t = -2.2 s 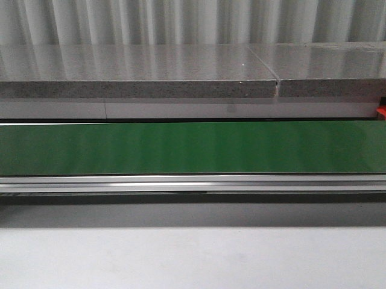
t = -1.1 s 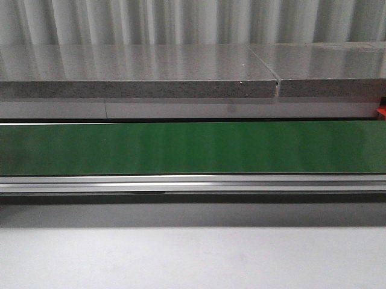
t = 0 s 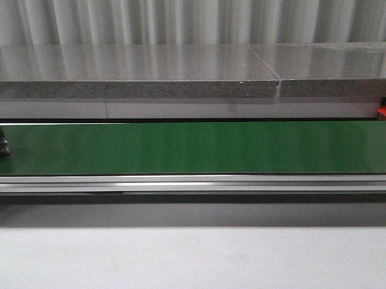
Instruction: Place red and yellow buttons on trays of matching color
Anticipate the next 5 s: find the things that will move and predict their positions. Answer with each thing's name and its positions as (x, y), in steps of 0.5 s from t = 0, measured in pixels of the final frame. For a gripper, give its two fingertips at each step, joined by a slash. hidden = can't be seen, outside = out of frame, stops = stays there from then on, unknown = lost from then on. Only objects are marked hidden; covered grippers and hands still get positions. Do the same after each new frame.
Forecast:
yellow push button: (0, 131) (9, 128) (21, 126) (38, 126) (59, 126) (78, 126) (98, 126) (119, 125) (138, 125) (157, 125) (175, 125)

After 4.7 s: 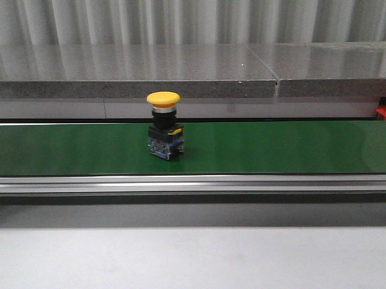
yellow push button: (165, 125) (182, 125) (200, 125) (219, 125) (237, 125) (256, 125) (277, 124) (297, 124) (317, 124) (336, 123) (355, 123)
red push button: hidden hidden hidden (0, 125) (2, 122) (14, 121) (32, 120) (50, 120) (67, 119) (85, 119) (103, 119)

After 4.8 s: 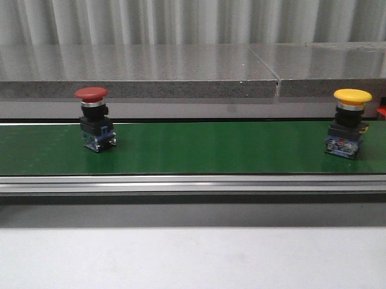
yellow push button: (348, 123) (367, 123) (380, 114) hidden hidden hidden hidden hidden hidden hidden hidden
red push button: (96, 119) (113, 119) (130, 119) (148, 119) (166, 118) (183, 118) (200, 118) (217, 117) (234, 117) (253, 117) (271, 117)
robot's right gripper: outside (367, 77)/outside (370, 112)/outside outside outside outside outside outside outside outside (339, 88)/(378, 78)

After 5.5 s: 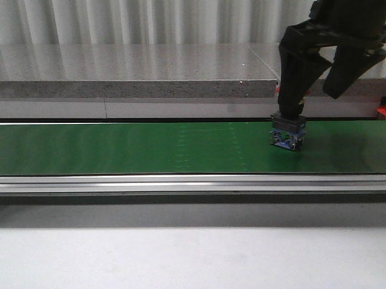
red push button: (289, 117) (314, 78) hidden hidden hidden hidden hidden hidden hidden hidden hidden
robot's right gripper: (293, 99)/(328, 90) (291, 108)/(309, 103) outside outside outside outside outside outside outside stops

